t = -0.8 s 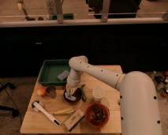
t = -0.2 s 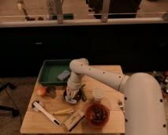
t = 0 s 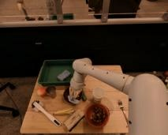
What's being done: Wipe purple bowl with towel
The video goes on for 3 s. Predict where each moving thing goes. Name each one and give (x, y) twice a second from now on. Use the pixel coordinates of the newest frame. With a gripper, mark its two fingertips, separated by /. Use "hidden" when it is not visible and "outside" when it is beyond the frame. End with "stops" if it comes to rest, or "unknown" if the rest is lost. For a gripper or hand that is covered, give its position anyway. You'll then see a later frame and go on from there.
small pale blue towel: (73, 100) (76, 97) (73, 95) (69, 96) (70, 98) (72, 100) (75, 97)
robot's right gripper: (72, 97)/(71, 97) (75, 95)/(74, 94) (73, 92)/(72, 91) (68, 94)/(67, 94) (68, 97)/(67, 97) (71, 98)/(70, 97) (74, 96)/(73, 95)

